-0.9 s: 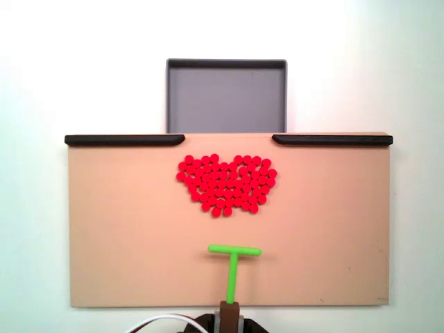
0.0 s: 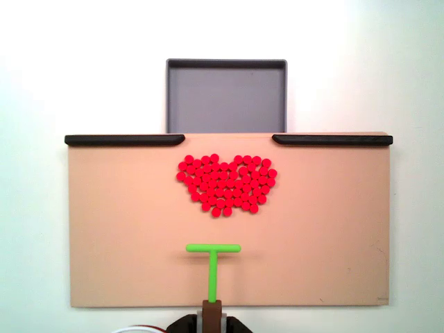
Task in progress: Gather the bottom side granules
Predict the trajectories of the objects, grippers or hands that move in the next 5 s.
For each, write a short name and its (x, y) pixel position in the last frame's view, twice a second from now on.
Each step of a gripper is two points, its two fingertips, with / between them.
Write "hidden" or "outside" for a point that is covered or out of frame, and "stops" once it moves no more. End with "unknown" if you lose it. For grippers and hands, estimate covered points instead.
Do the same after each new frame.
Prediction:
green T-shaped pusher with brown handle: (213, 283) (213, 283) (217, 282) (225, 281) (224, 277) (222, 273) (221, 269) (221, 266) stops
black robot gripper: (198, 316)/(226, 316) (198, 316)/(226, 316) (205, 316)/(233, 315) (213, 315)/(241, 314) (211, 309)/(238, 309) (209, 302)/(235, 303) (207, 296)/(232, 298) (206, 293)/(232, 295) (207, 292)/(233, 295) stops

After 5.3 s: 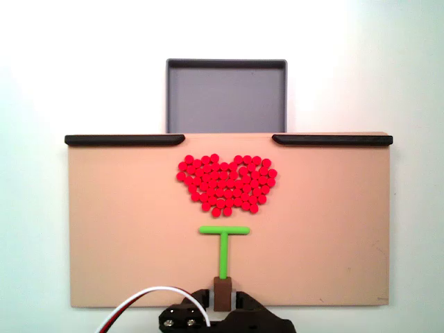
green T-shaped pusher with brown handle: (223, 264) (224, 258) (224, 250) (224, 241) (224, 236) (224, 239) (217, 267) (209, 298) (210, 298) (213, 298) (215, 298)
black robot gripper: (210, 291)/(235, 293) (210, 285)/(236, 287) (210, 276)/(236, 278) (210, 267)/(236, 269) (210, 262)/(236, 263) (209, 266)/(235, 268) (201, 297)/(229, 299) (192, 332)/(221, 332) (194, 331)/(223, 332) (198, 331)/(227, 332) (200, 331)/(230, 332)

